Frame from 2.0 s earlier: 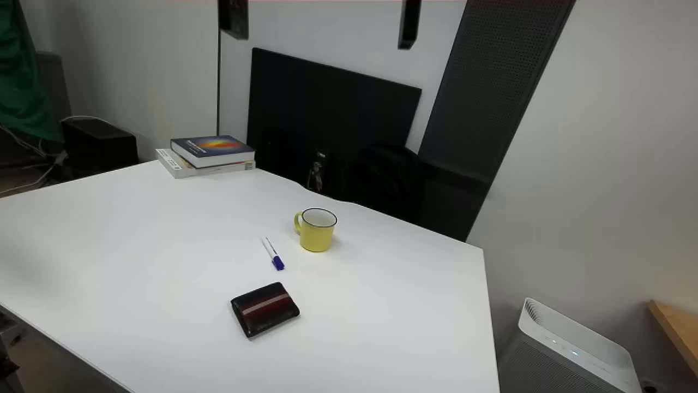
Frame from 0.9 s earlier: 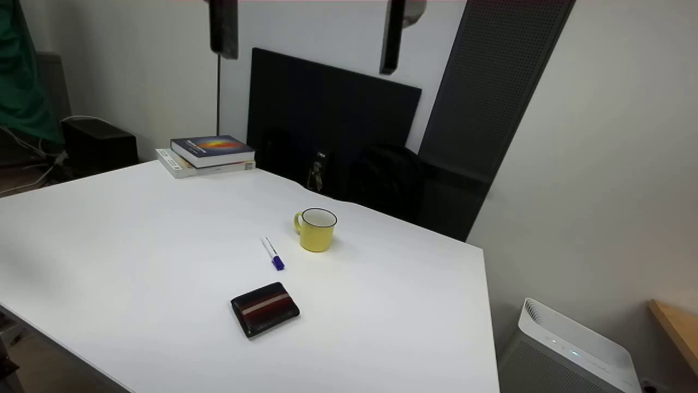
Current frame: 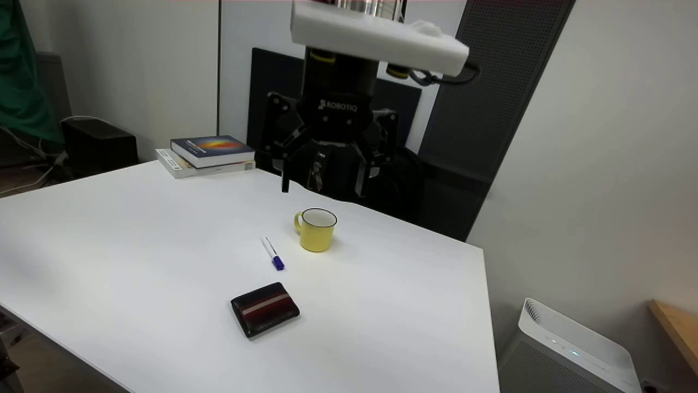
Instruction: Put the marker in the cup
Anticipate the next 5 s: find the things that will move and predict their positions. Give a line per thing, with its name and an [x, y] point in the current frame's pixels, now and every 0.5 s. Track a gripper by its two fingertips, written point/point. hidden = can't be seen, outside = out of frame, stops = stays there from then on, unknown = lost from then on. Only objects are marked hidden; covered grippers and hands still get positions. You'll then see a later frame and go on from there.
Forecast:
black two-finger gripper: [285, 192]/[359, 195] [272, 190]/[338, 194] [273, 192]/[339, 195] [265, 217]/[330, 220] [275, 237]/[330, 237] [293, 254]/[335, 250] [296, 252]/[332, 243] [288, 248]/[323, 239] [270, 248]/[305, 240] [259, 251]/[293, 242] [261, 260]/[294, 251]

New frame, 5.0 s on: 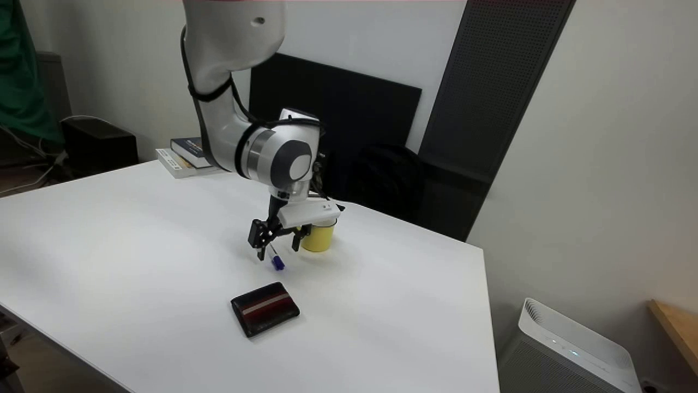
black two-finger gripper: [261, 260]/[294, 251] [264, 265]/[299, 256] [272, 268]/[298, 262] [292, 270]/[303, 268] [304, 270]/[308, 269] [298, 268]/[310, 266] [281, 249]/[313, 249] [267, 240]/[307, 245] [261, 238]/[297, 248] [259, 239]/[292, 251] [255, 241]/[287, 254]

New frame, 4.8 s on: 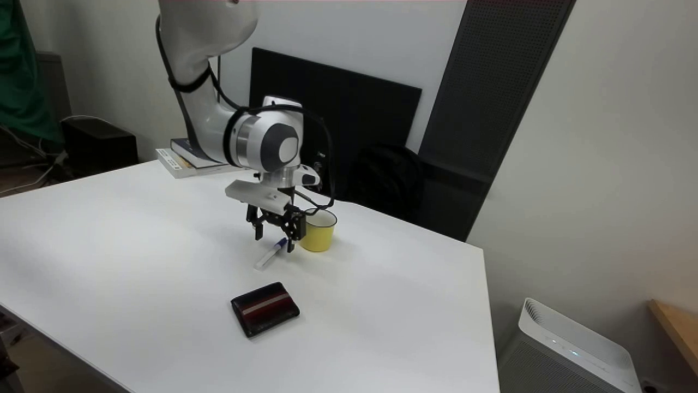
white marker with blue cap: [272, 253] [272, 253] [272, 253] [272, 253] [276, 256] [289, 256] [297, 239] [303, 207] [319, 185] [330, 186] [328, 196]
black two-finger gripper: [257, 239]/[289, 252] [251, 243]/[284, 256] [252, 249]/[287, 261] [251, 256]/[285, 268] [261, 266]/[281, 273] [279, 269]/[288, 273] [286, 250]/[294, 253] [293, 216]/[302, 219] [310, 191]/[318, 195] [322, 190]/[328, 194] [318, 199]/[325, 204]

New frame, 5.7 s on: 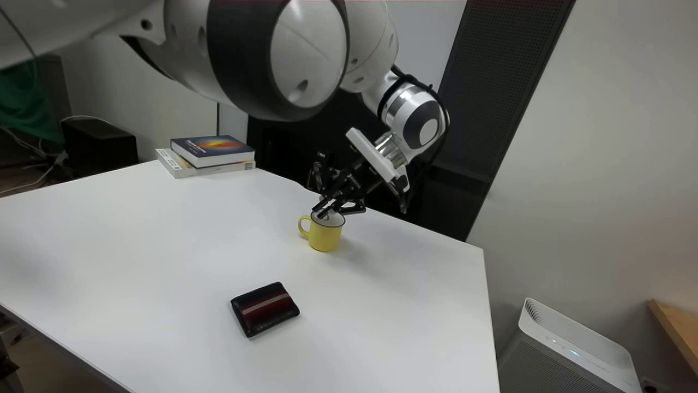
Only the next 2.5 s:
white marker with blue cap: [326, 211] [326, 217] [326, 223] [325, 231] stops
black two-finger gripper: [313, 212]/[320, 217] [316, 214]/[323, 222] [318, 215]/[327, 226] [321, 211]/[339, 229] [327, 198]/[361, 216] [332, 188]/[373, 201]

